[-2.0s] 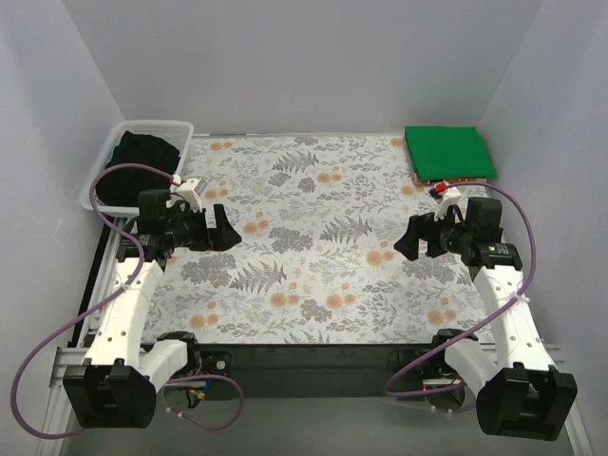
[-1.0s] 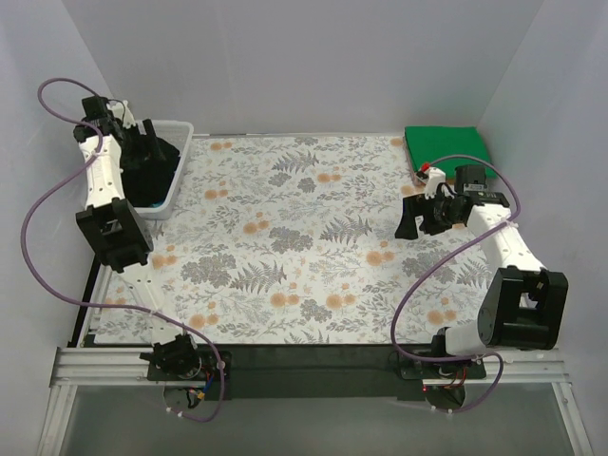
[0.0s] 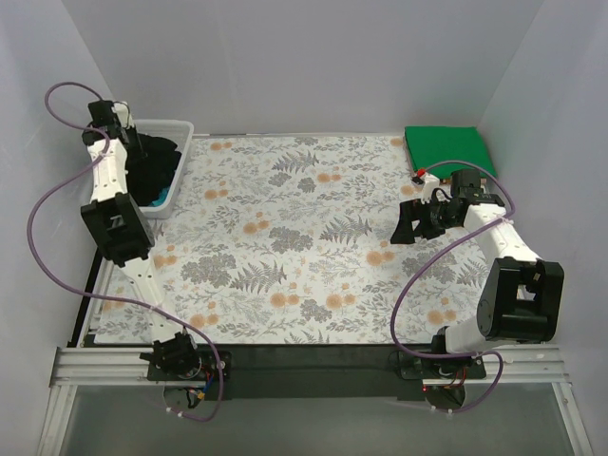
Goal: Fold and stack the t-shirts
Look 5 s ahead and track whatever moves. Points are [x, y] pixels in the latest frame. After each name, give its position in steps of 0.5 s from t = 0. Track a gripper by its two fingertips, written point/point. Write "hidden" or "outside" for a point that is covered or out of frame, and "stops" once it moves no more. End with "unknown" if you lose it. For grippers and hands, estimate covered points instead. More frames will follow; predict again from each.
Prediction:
black t-shirt: [140, 168] [131, 146] [183, 96] [247, 133] [275, 211] [279, 231] [279, 231] [288, 231] [310, 226] [305, 187] [317, 217]
robot's left gripper: [141, 160]/[143, 160] [112, 96]/[116, 96] [163, 34]/[167, 34] [176, 13]/[178, 13] [224, 203]/[239, 195] [224, 242]/[242, 241] [250, 264]/[270, 269] [270, 256]/[271, 256] [236, 234]/[237, 235] [228, 139]/[230, 140] [209, 263]/[218, 278]
robot's right gripper: [391, 240]/[412, 234] [391, 240]/[412, 234] [390, 240]/[410, 235] [390, 238]/[410, 233] [394, 241]/[414, 234] [359, 261]/[374, 250] [328, 258]/[340, 250] [341, 250]/[341, 250] [399, 229]/[399, 229] [415, 187]/[415, 187] [422, 253]/[430, 245]

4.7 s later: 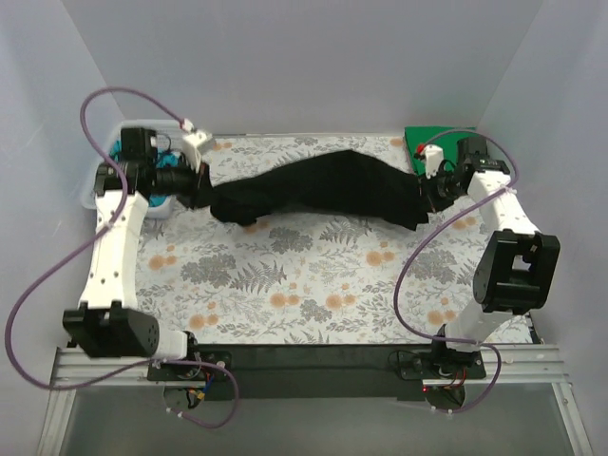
black t-shirt: [324, 187] [311, 246] [306, 271] [306, 271] [301, 258] stops
robot's left gripper: [221, 198]/[223, 199] [208, 253]/[225, 274] [236, 209]/[254, 212] [255, 206]/[273, 209] [254, 192]/[255, 192] [236, 200]/[238, 200] [237, 204]/[238, 204] [237, 203]/[238, 203] [237, 203]/[238, 203] [236, 203]/[237, 203] [238, 198]/[240, 198]
robot's right gripper: [420, 210]/[420, 210] [419, 234]/[432, 222] [406, 220]/[418, 213] [398, 226]/[401, 225] [400, 208]/[400, 208] [419, 299]/[422, 292] [416, 211]/[424, 205] [415, 218]/[425, 214] [417, 218]/[427, 215] [418, 222]/[426, 219] [420, 221]/[420, 221]

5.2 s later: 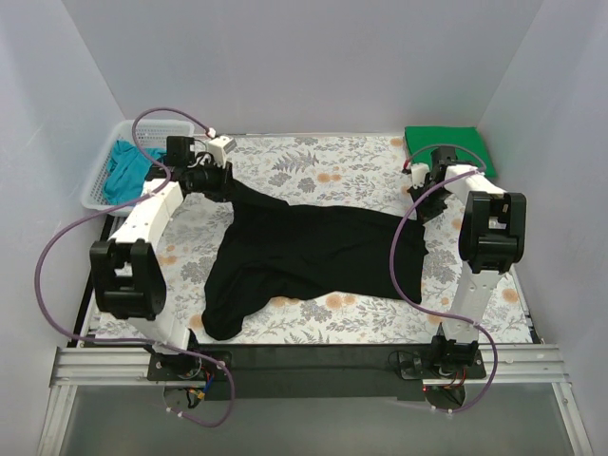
black t-shirt: [304, 255] [313, 263] stops
robot's left gripper: [241, 196]/[243, 197] [222, 229]/[233, 235] [228, 234]/[234, 235] [256, 228]/[267, 231] [265, 234]/[278, 238] [288, 243]/[289, 243] [281, 239]/[291, 251] [262, 232]/[273, 236] [268, 233]/[277, 236] [272, 241]/[281, 244] [272, 242]/[281, 245]

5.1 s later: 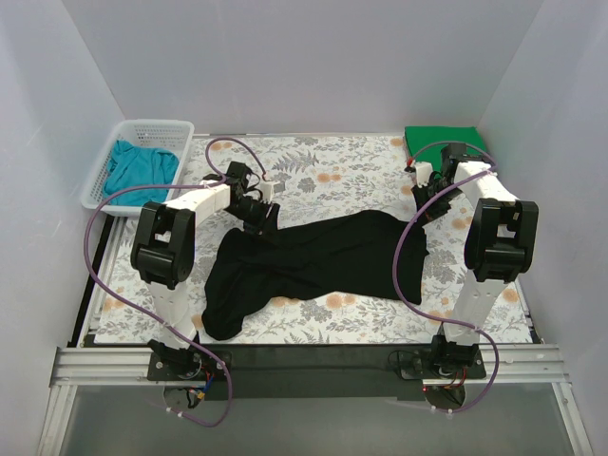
black t-shirt: [313, 264] [313, 261] [316, 261] [316, 261] [316, 261] [316, 261] [316, 261] [316, 261] [316, 261] [316, 260] [313, 239]
robot's left gripper: [274, 243]/[280, 245] [266, 216]/[268, 216] [260, 202]/[261, 202] [266, 236]/[269, 236] [263, 226]/[273, 228] [264, 226]/[274, 234] [264, 233]/[273, 241] [267, 239]/[271, 243] [265, 239]/[272, 246] [267, 243]/[268, 245] [212, 169]/[213, 170]
robot's right gripper: [419, 226]/[419, 226] [421, 222]/[421, 222] [423, 208]/[423, 208] [422, 209]/[422, 209] [422, 209]/[422, 209] [422, 209]/[422, 209] [422, 210]/[422, 210] [422, 211]/[422, 211] [422, 211]/[422, 211] [422, 211]/[422, 211] [432, 190]/[432, 190]

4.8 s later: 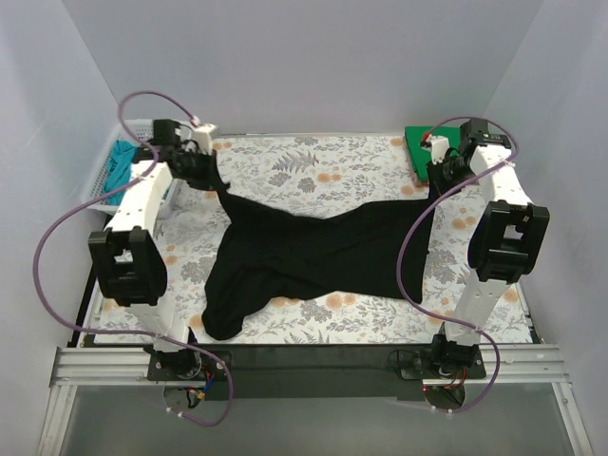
black t-shirt: [313, 255] [313, 205] [272, 171] [298, 231] [320, 283] [325, 284] [320, 272] [317, 263] [317, 263] [317, 263] [307, 266]
robot's left gripper: [225, 188]/[227, 188] [183, 115]/[185, 115] [37, 77]/[43, 79] outside [166, 155]/[169, 156] [201, 182]/[203, 182] [213, 160]/[214, 160] [207, 148]/[226, 148] [210, 228]/[229, 228] [200, 260]/[220, 259] [186, 243]/[206, 244]
robot's right gripper: [429, 202]/[429, 202] [463, 126]/[463, 126] [606, 70]/[606, 70] outside [465, 145]/[465, 145] [427, 171]/[427, 171] [417, 161]/[417, 161] [407, 158]/[433, 145] [417, 224]/[439, 207] [425, 272]/[443, 255] [414, 294]/[426, 272]

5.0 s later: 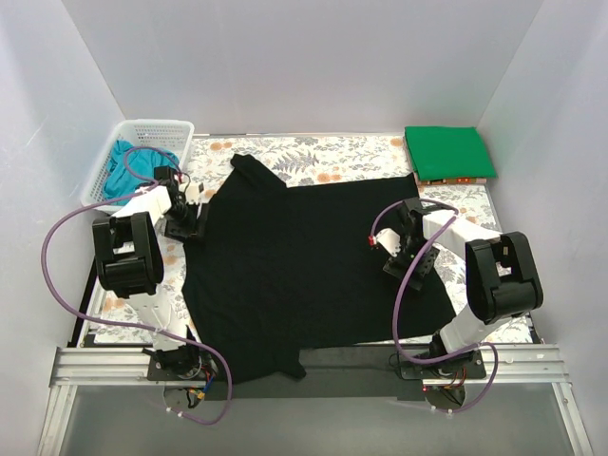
robot's left gripper: [186, 241]/[205, 242] [196, 167]/[214, 168] [212, 167]/[226, 165] [219, 203]/[230, 202] [202, 203]/[214, 202] [201, 199]/[214, 198] [203, 195]/[216, 194] [204, 194]/[217, 192] [209, 164]/[224, 163] [228, 176]/[242, 176] [222, 177]/[235, 178]
robot's right gripper: [414, 295]/[426, 273] [401, 187]/[419, 173] [396, 178]/[408, 173] [395, 189]/[406, 184] [393, 191]/[406, 185] [395, 173]/[409, 167] [401, 180]/[412, 176] [401, 179]/[411, 176] [403, 178]/[403, 178] [398, 179]/[398, 179] [397, 180]/[397, 180]

